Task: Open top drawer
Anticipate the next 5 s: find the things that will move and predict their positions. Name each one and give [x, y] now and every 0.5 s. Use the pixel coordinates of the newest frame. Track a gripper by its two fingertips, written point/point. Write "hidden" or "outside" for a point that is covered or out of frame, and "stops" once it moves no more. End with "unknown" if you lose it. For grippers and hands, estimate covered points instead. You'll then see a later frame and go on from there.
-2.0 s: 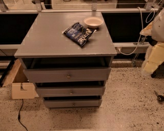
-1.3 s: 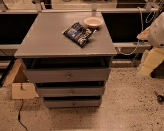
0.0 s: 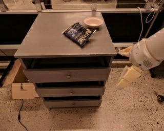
robot gripper: [119, 52]/[118, 88] [107, 67]/[108, 99] [98, 73]/[98, 101] [95, 70]/[95, 99] [88, 65]/[91, 93] [86, 64]/[90, 89] [87, 62]/[89, 86] [87, 66]/[89, 83] [88, 69]/[89, 80] [89, 72]/[89, 78] [89, 72]/[89, 78]

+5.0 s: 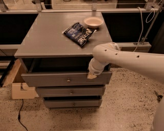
grey drawer with knob: [67, 72] [67, 72] [67, 72] [67, 72] [67, 73] [67, 76] [67, 78] [67, 79] [67, 79] stops
robot gripper: [89, 72]/[89, 78] [89, 70]/[89, 81] [89, 68]/[90, 84] [89, 66]/[91, 88] [90, 70]/[92, 88] [91, 76]/[92, 87] [93, 81]/[94, 89] [93, 82]/[94, 89] [93, 82]/[94, 90] [94, 78]/[96, 101] [95, 80]/[97, 103]

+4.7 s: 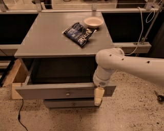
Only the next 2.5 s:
grey drawer with knob: [67, 79] [66, 81] [66, 84] [66, 87] stops
robot gripper: [94, 76]/[97, 105] [96, 82]/[97, 102] [97, 90]/[99, 102] [98, 95]/[100, 104] [98, 95]/[100, 103] [106, 79]/[109, 105]

